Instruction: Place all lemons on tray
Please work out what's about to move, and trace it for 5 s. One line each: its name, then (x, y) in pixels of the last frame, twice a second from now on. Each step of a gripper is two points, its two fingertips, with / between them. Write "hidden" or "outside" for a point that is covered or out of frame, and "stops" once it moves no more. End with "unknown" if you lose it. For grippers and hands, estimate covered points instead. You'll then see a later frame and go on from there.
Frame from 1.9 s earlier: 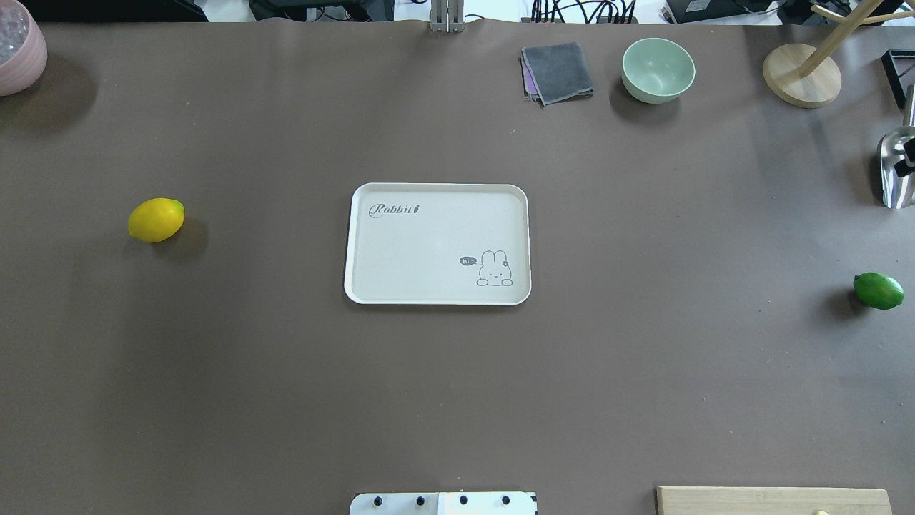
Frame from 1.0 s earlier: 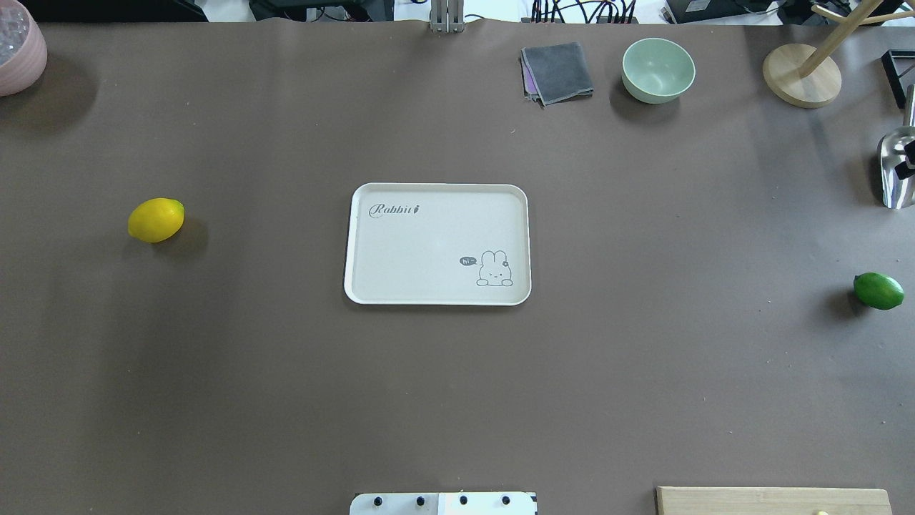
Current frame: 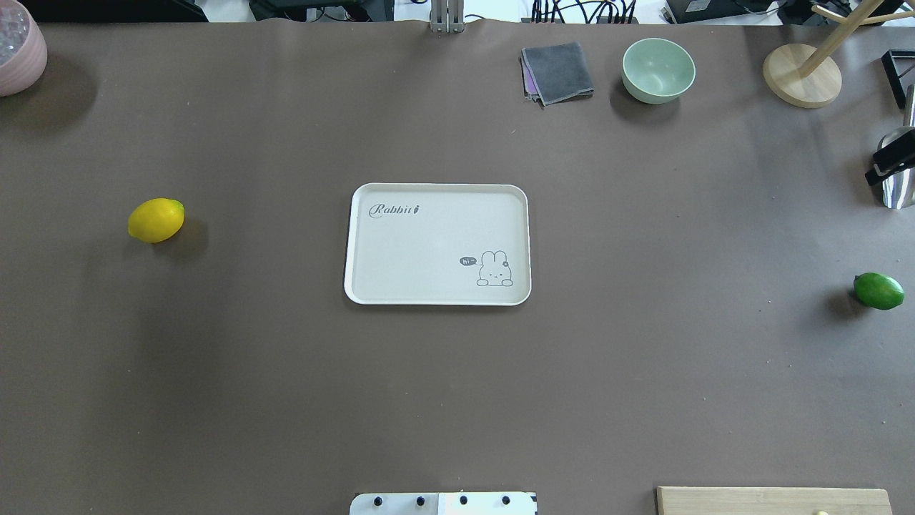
yellow lemon: (156, 220) (156, 220) (156, 220) (156, 220) (156, 220) (157, 219) (157, 219) (172, 224) (228, 218) (314, 230) (383, 245)
robot's left gripper: outside (31, 148)/(71, 164) (105, 158)/(143, 182) (131, 173)/(165, 203) (137, 186)/(167, 218) (138, 196)/(168, 228) (144, 209)/(171, 240) (160, 229)/(179, 250) (216, 222)/(241, 232) (313, 240)/(344, 242) (360, 248)/(395, 245)
robot's right gripper: (873, 180)/outside (828, 192)/(880, 183) (817, 194)/(868, 183) (812, 196)/(863, 185) (811, 199)/(861, 188) (809, 201)/(859, 190) stops

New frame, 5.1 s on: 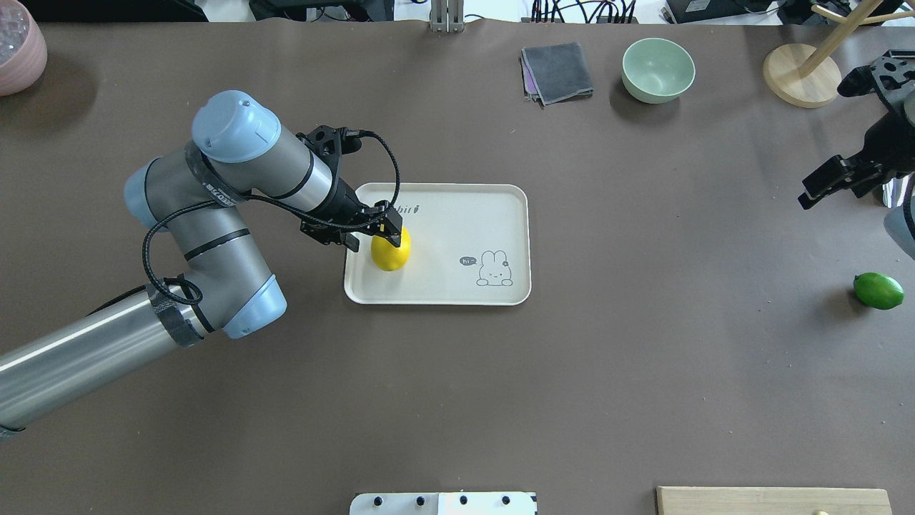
yellow lemon: (390, 246) (467, 246) (512, 246) (492, 240) (460, 243) (425, 243) stops
robot's left gripper: (360, 248)/(396, 244) (340, 232)/(388, 220) (213, 166)/(259, 162) (65, 133)/(110, 145) outside outside outside stops
robot's right gripper: (804, 204)/(854, 193) (803, 201)/(854, 191) (804, 201)/(854, 191) (816, 197)/(868, 187) (844, 215)/(897, 205) (806, 241)/(853, 222) (799, 257)/(838, 228) (865, 279)/(895, 242) (882, 290)/(911, 254) (887, 297)/outside (882, 305)/(910, 272)

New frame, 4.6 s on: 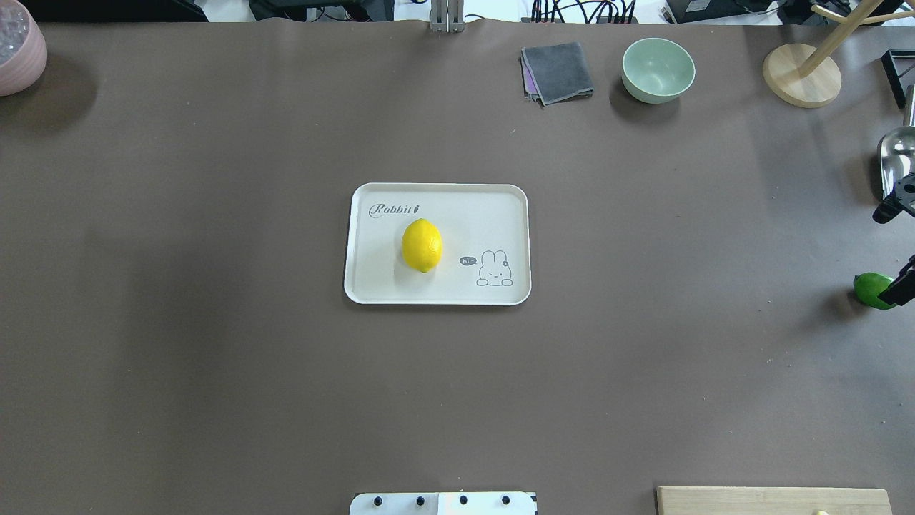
green lemon: (878, 290) (877, 290) (877, 290) (868, 286) (842, 272) (747, 248) (600, 269) (510, 266) (495, 264) stops
robot's right gripper: (887, 298)/outside (879, 308)/(907, 275) (873, 309)/(897, 279) (859, 293)/(874, 274) (830, 275)/(847, 258) (735, 244)/(760, 233) (584, 261)/(613, 256) (491, 258)/(519, 259) (479, 248)/(528, 250) (550, 204)/(602, 209) (756, 177)/(809, 174)

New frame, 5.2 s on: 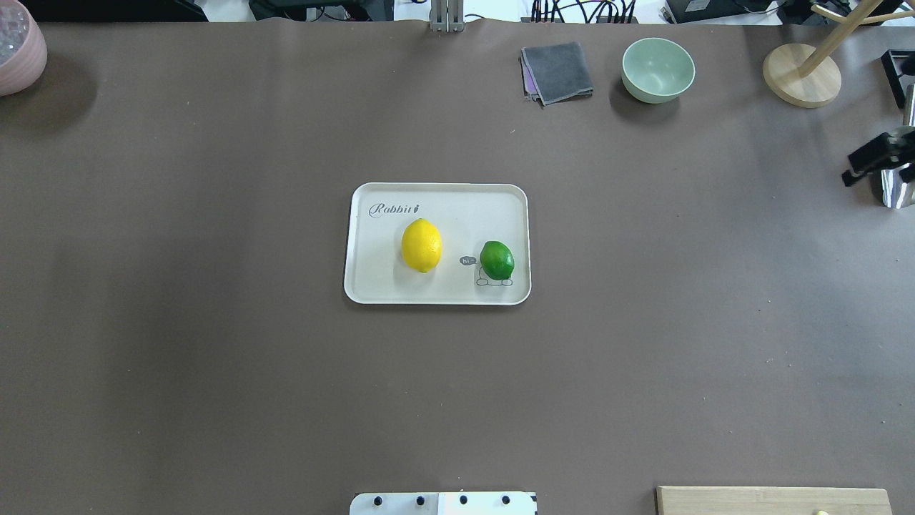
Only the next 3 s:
robot's right gripper: (843, 182)/(896, 179) outside outside stops

